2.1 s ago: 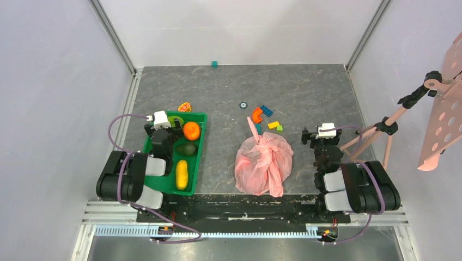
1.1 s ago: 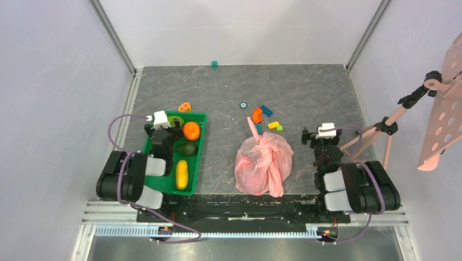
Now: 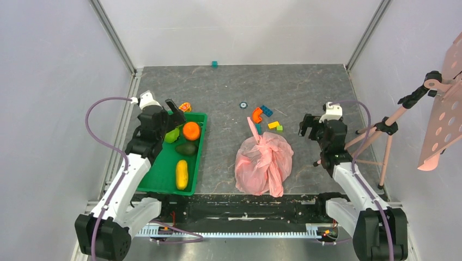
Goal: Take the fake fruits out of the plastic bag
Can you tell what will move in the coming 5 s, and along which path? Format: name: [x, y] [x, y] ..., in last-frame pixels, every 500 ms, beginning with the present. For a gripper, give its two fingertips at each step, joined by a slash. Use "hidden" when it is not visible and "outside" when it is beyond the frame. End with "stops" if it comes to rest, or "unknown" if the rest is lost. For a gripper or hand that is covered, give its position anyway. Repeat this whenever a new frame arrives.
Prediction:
pink plastic bag: [263, 162] [263, 162] [263, 162] [263, 162] [263, 162] [263, 162] [261, 162] [257, 161] [252, 158] stops
robot's left gripper: [164, 122]/[182, 112] [170, 129]/[188, 121] [212, 140]/[231, 144] [246, 149]/[264, 158] [259, 154]/[275, 163] [263, 159]/[266, 161] [261, 158]/[261, 158] [251, 153]/[251, 153] [247, 154]/[247, 154] [249, 155]/[249, 155] [244, 151]/[244, 151]
robot's right gripper: [301, 123]/[321, 125] [296, 123]/[315, 126] [293, 135]/[311, 135] [293, 136]/[311, 137] [294, 137]/[310, 138] [295, 137]/[309, 137] [285, 141]/[298, 137] [267, 153]/[278, 142] [263, 156]/[274, 143] [260, 150]/[268, 139] [268, 141]/[268, 141]

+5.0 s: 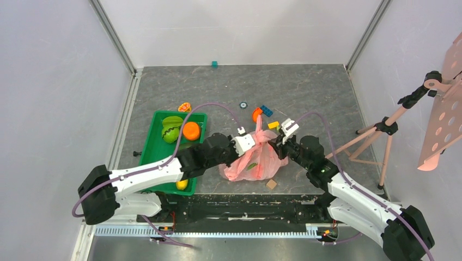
pink plastic bag: [254, 156] [251, 154] [250, 153] [249, 152] [248, 152] [248, 152] [247, 152] [245, 153] stops
robot's left gripper: [242, 150]/[242, 150] [219, 144]/[219, 144] [219, 146]/[219, 146] [225, 142]/[225, 142] [226, 144]/[226, 144] [226, 144]/[226, 144] [224, 143]/[224, 143] [219, 143]/[219, 143] stops
robot's right gripper: [269, 141]/[269, 141] [281, 136]/[281, 136] [273, 138]/[284, 135] [263, 144]/[271, 130] [258, 147]/[260, 134] [257, 141]/[258, 132] [262, 130]/[262, 130] [272, 126]/[272, 126] [277, 130]/[284, 129] [263, 145]/[271, 129] [253, 148]/[258, 133]

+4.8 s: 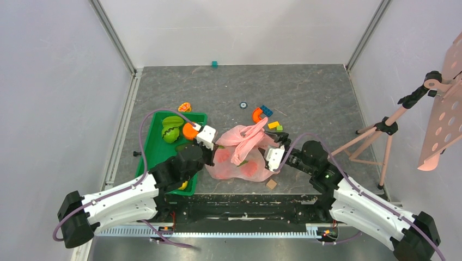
pink plastic bag: [243, 154] [243, 154] [243, 154] [242, 156] [243, 158] [243, 123] [243, 114] [243, 126] [243, 132] stops
robot's left gripper: [218, 145]/[218, 145] [218, 145]/[218, 145] [210, 139]/[227, 147] [222, 134]/[239, 148] [233, 135]/[235, 138] [231, 112]/[231, 112] [234, 97]/[234, 97] [228, 112]/[239, 117] [238, 103]/[248, 111] [246, 107]/[255, 117] [251, 113]/[251, 113]
robot's right gripper: [258, 148]/[262, 133] [251, 146]/[254, 136] [254, 134]/[254, 134] [255, 135]/[255, 135] [257, 135]/[257, 135] [267, 115]/[267, 115] [274, 97]/[275, 97] [270, 129]/[270, 129] stops

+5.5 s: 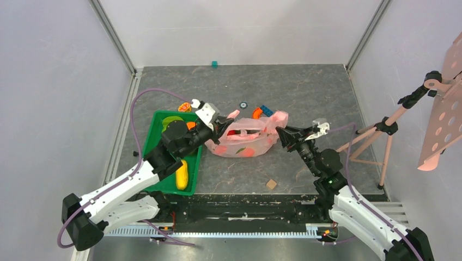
robot's left gripper: [234, 118]/[234, 118] [233, 121]/[233, 121] [232, 118]/[232, 118] [232, 118]/[232, 118] [231, 119]/[231, 119] [226, 121]/[226, 121] [219, 121]/[219, 121] [217, 115]/[231, 125] [225, 93]/[225, 93] [258, 106]/[258, 106] [266, 120]/[266, 120]
robot's right gripper: [277, 126]/[281, 125] [282, 116]/[293, 111] [259, 110]/[260, 110] [237, 136]/[237, 136] [240, 127]/[240, 127] [259, 123]/[259, 123] [274, 125]/[275, 125] [261, 125]/[261, 125] [255, 126]/[255, 126] [255, 123]/[255, 123] [258, 120]/[258, 120]

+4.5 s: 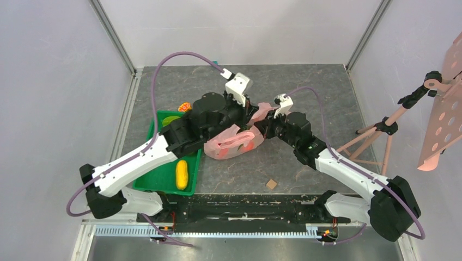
robot's left gripper: [259, 107]/[259, 107] [266, 122]/[266, 122] [261, 132]/[261, 132] [247, 128]/[247, 128] [233, 128]/[233, 128] [227, 130]/[227, 130] [229, 134]/[229, 134] [229, 131]/[229, 131] [230, 132]/[230, 132] [224, 137]/[224, 137] [225, 143]/[225, 143]
robot's right gripper: [255, 123]/[255, 123] [259, 120]/[259, 120] [265, 119]/[265, 119] [281, 119]/[281, 119] [312, 118]/[312, 118] [332, 114]/[332, 114] [273, 113]/[273, 113] [241, 133]/[241, 133] [239, 129]/[239, 129] [249, 147]/[249, 147] [251, 155]/[252, 155]

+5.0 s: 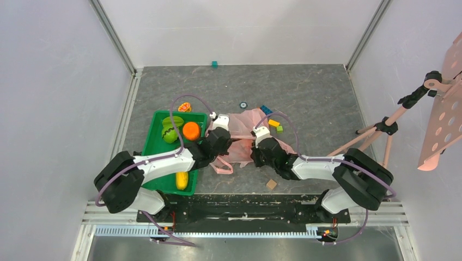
robot's left gripper: [225, 143]/[225, 143] [226, 146]/[226, 146] [230, 150]/[230, 150] [231, 150]/[231, 150] [231, 151]/[231, 151] [233, 152]/[233, 152] [235, 149]/[235, 149] [236, 149]/[236, 149] [235, 150]/[235, 150] [233, 148]/[233, 148] [235, 143]/[235, 143]
robot's right gripper: [251, 155]/[252, 155] [243, 139]/[244, 139] [237, 137]/[237, 137] [249, 152]/[249, 152] [250, 153]/[253, 152] [243, 136]/[252, 133] [238, 133]/[252, 129] [240, 133]/[255, 128] [240, 132]/[252, 128] [248, 138]/[259, 132] [251, 153]/[260, 145]

